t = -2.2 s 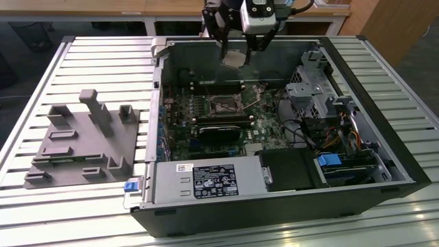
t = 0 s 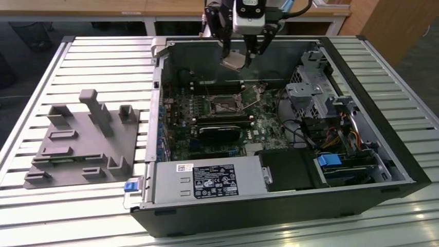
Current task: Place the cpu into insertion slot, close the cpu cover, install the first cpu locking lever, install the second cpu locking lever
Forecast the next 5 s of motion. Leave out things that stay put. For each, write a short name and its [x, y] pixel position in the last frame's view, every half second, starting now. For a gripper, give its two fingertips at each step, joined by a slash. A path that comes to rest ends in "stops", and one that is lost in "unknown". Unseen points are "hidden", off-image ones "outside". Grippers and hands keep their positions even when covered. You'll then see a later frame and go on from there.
gripper: [249, 80]/[230, 73] [249, 81]/[230, 73] [249, 82]/[230, 73] [249, 82]/[231, 73] [249, 82]/[231, 73] [249, 83]/[231, 73] [249, 83]/[232, 74] [249, 84]/[232, 74] [249, 86]/[233, 75] [248, 88]/[234, 76] [248, 89]/[235, 77]

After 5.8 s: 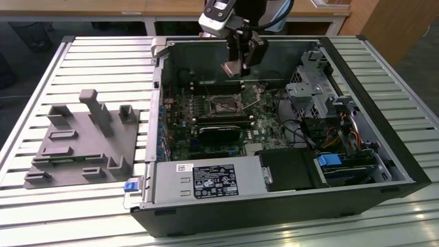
silver CPU chip: [234, 68] [234, 69] [234, 70] [234, 71] [234, 72] [234, 73] [233, 74] [233, 75] [233, 77] stops
gripper: [247, 91]/[236, 78] [247, 92]/[237, 78] [246, 93]/[237, 79] [246, 94]/[237, 80] [246, 95]/[236, 81] [246, 95]/[237, 82] [245, 97]/[237, 84] [244, 99]/[238, 85] [244, 100]/[238, 86] stops

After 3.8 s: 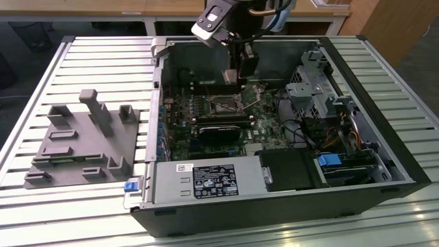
silver CPU chip: [233, 76] [233, 77] [233, 79] [233, 81] [233, 82] [232, 83] [232, 85] [232, 87] stops
gripper: [244, 100]/[238, 86] [244, 101]/[238, 87] [244, 102]/[238, 88] [244, 104]/[238, 89] [244, 105]/[238, 91] [243, 106]/[238, 92] [243, 108]/[238, 94] [243, 110]/[238, 96] stops

